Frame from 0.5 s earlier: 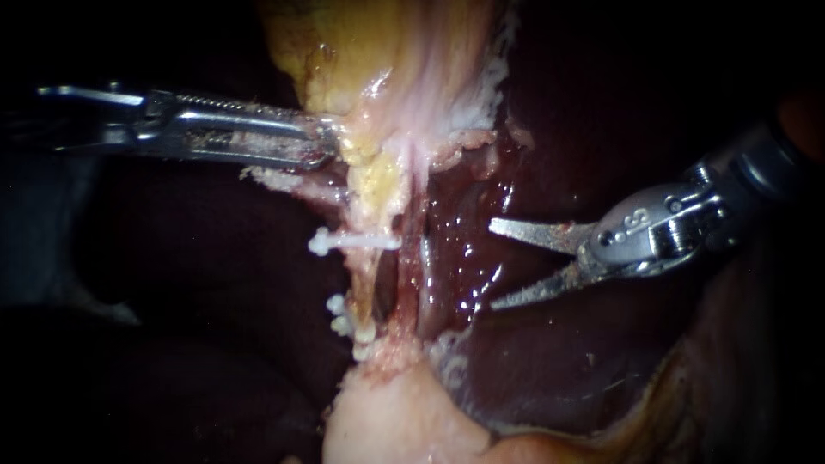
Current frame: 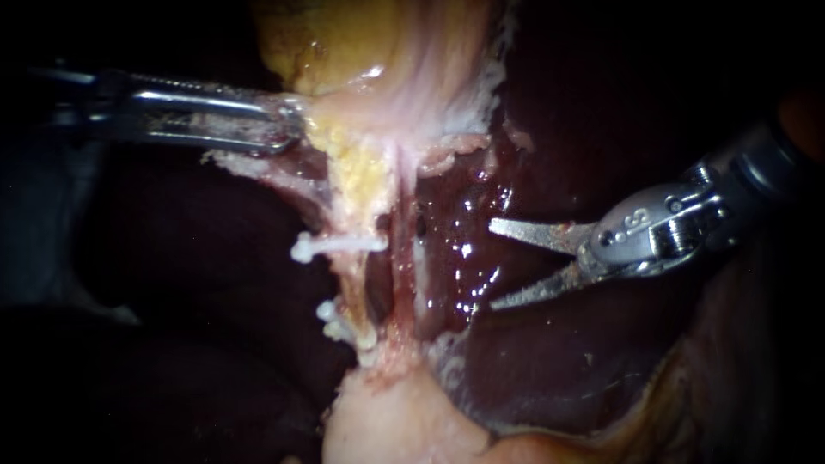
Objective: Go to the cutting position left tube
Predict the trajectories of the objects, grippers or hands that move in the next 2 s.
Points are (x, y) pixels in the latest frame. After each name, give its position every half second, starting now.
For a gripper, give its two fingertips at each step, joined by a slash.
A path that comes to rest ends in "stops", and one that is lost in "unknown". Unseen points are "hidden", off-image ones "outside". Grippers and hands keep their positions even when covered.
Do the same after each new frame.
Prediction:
left gripper: (309, 104)/(303, 138) (285, 93)/(278, 130) stops
right gripper: (490, 224)/(491, 305) (447, 247)/(446, 334) (388, 271)/(383, 348) (353, 251)/(349, 318) (291, 309)/(280, 317)

